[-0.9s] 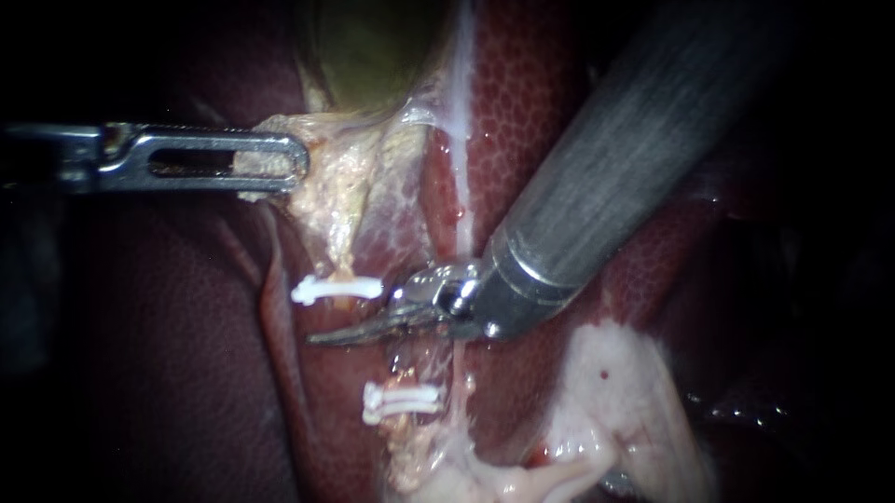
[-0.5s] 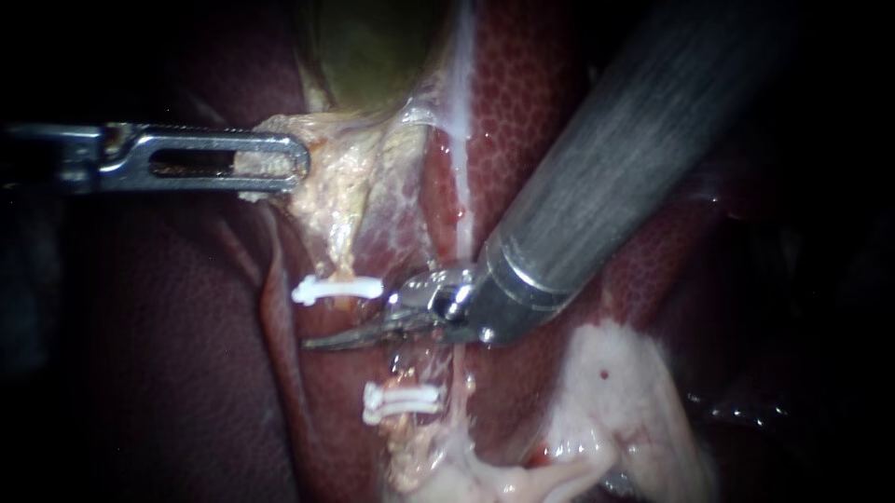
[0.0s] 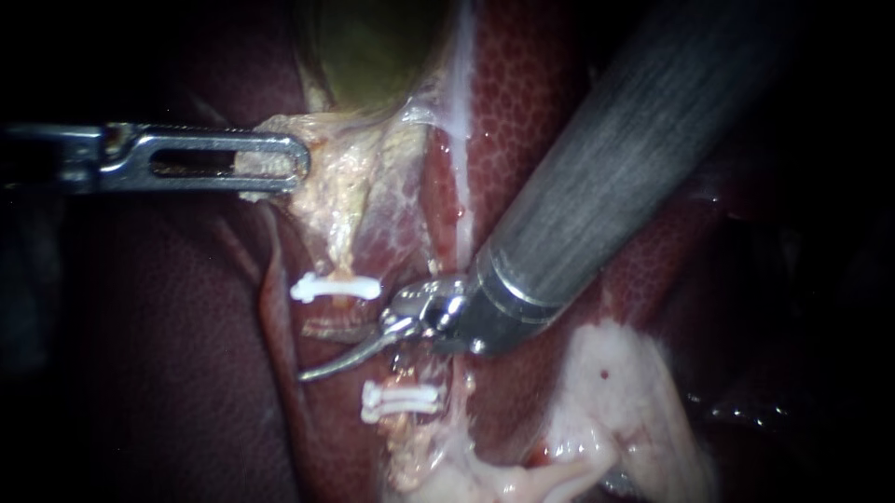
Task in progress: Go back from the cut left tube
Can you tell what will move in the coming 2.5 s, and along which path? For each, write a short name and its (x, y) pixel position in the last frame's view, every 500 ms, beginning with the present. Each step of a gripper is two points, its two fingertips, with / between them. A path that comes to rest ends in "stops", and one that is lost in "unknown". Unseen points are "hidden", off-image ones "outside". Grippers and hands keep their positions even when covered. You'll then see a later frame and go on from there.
pale gallbladder neck with clipped tube: (333, 193) (333, 193) (333, 193) (343, 197) (365, 205) (383, 210)
left gripper: (308, 162)/(303, 152) (308, 162)/(303, 152) (309, 163)/(305, 153) (321, 169)/(317, 159) (349, 181)/(345, 170) (381, 190)/(376, 180)
right gripper: (303, 330)/(299, 379) (350, 348)/(360, 404) (435, 304)/(449, 369) (500, 262)/(516, 336) (519, 250)/(535, 328) (529, 245)/(546, 324)

